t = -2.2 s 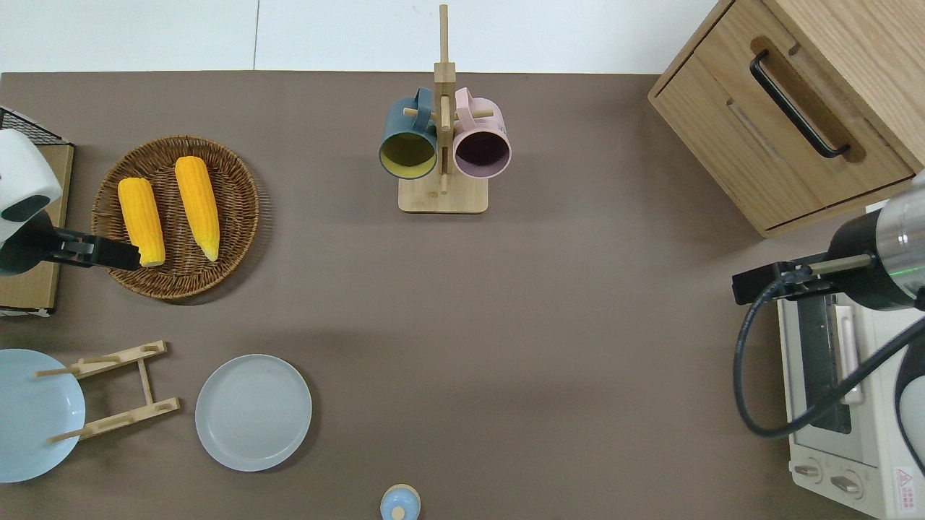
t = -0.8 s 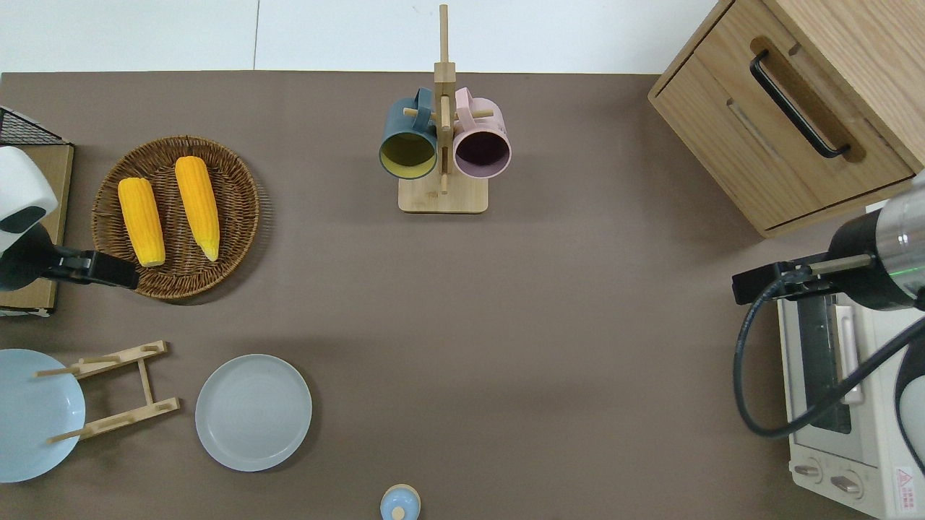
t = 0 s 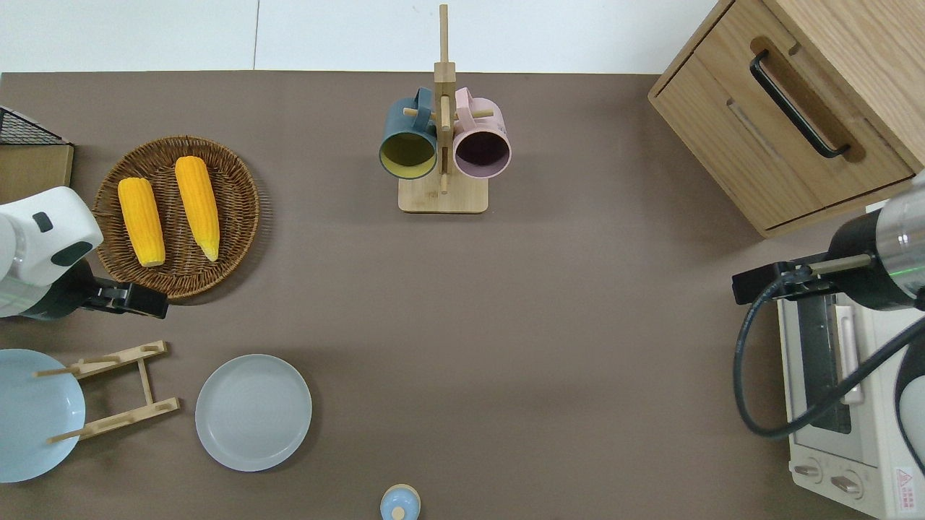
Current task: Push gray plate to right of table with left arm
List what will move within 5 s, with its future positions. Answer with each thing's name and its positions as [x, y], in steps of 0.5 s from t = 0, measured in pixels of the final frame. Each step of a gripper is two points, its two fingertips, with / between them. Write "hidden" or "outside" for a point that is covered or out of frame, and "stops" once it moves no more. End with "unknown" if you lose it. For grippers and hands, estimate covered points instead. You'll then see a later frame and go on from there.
gray plate: [253, 413] [253, 413] [253, 413] [253, 413] [253, 413] [253, 413] [253, 413] [253, 413] [253, 413] [265, 391] [275, 381]
robot's left gripper: [162, 312]/[96, 305] [174, 331]/[112, 327] [194, 354]/[136, 350] [213, 369]/[158, 365] [227, 373]/[174, 369] [234, 378]/[181, 373] [240, 379]/[188, 373] [241, 380]/[191, 374] [237, 376]/[205, 373] [225, 374]/[221, 373] [224, 374]/[222, 373]

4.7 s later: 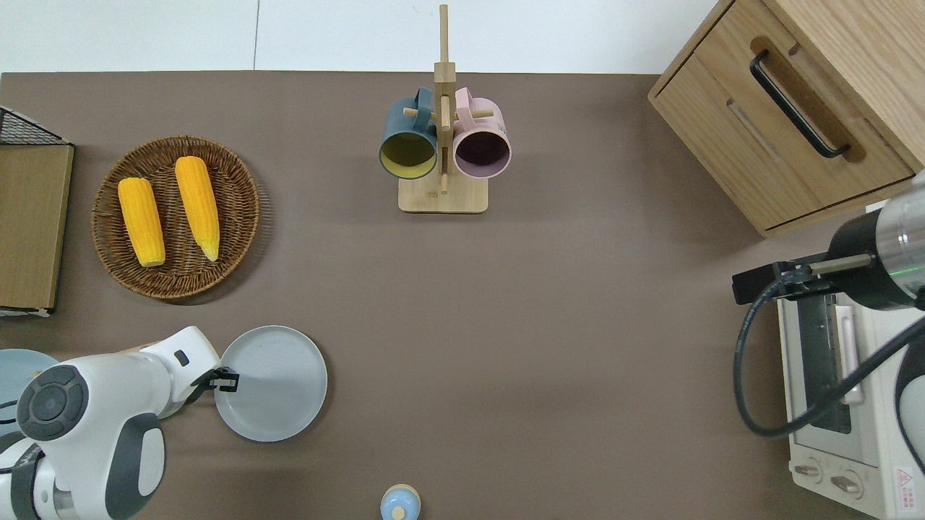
gray plate: [270, 383] [278, 380] [291, 378] [318, 377] [343, 377] [371, 374] [402, 368] [437, 363] [475, 363] [508, 362] [533, 360]
robot's left gripper: [225, 374]/[221, 373] [225, 374]/[223, 374] [244, 374]/[242, 374] [269, 377]/[267, 377] [295, 382]/[293, 382] [326, 381]/[324, 382] [357, 377]/[355, 377] [388, 376]/[386, 377] [427, 378]/[425, 379] [459, 382]/[457, 383] [487, 381]/[485, 382]

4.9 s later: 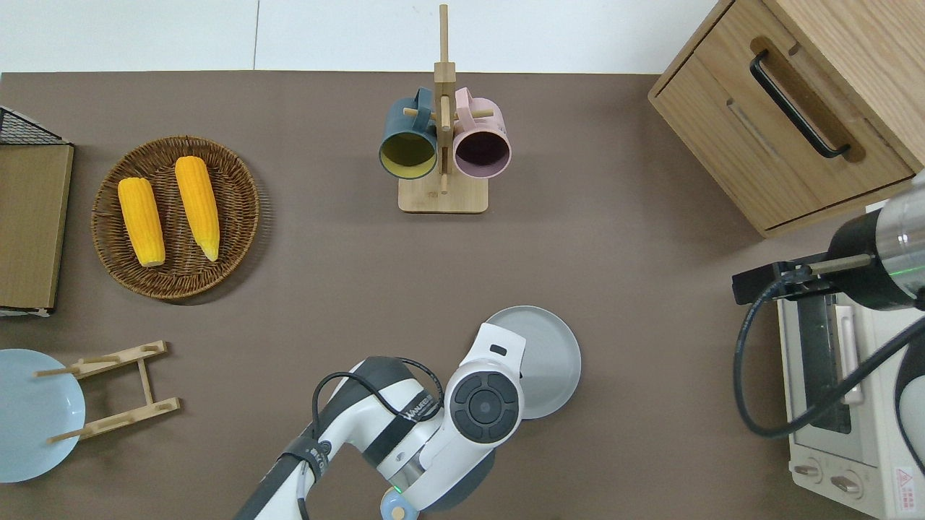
gray plate: [528, 361] [548, 359] [568, 357] [580, 355] stops
robot's left gripper: [481, 383]/[479, 383] [505, 379]/[503, 380] [524, 381]/[522, 382] [537, 380]/[535, 381] [540, 379]/[534, 382] [553, 371]/[522, 389] [560, 365]/[516, 390] [536, 336]/[488, 360] [478, 303]/[423, 322] [399, 269]/[335, 282] [289, 245]/[218, 249]

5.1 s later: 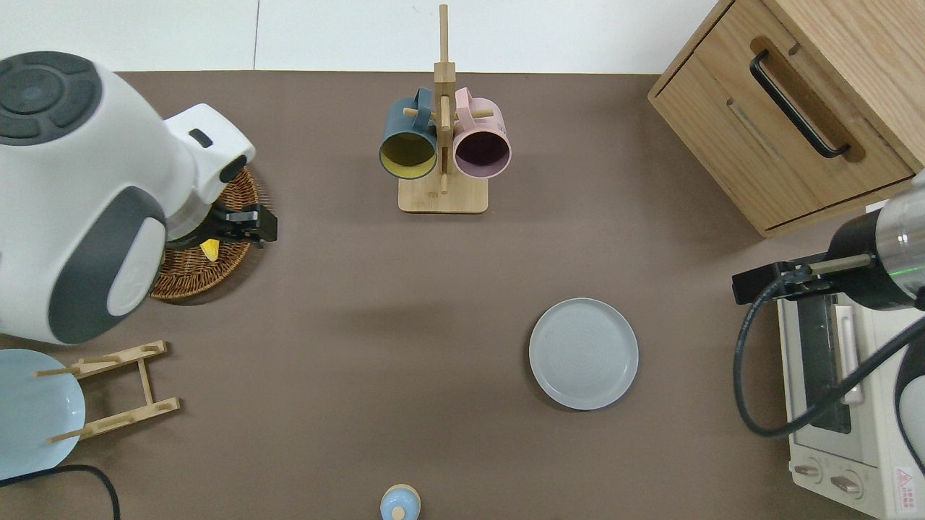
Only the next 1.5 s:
robot's left gripper: [257, 242]/[185, 245] [167, 244]/[92, 247] [120, 245]/[50, 251] [124, 255]/[48, 254]

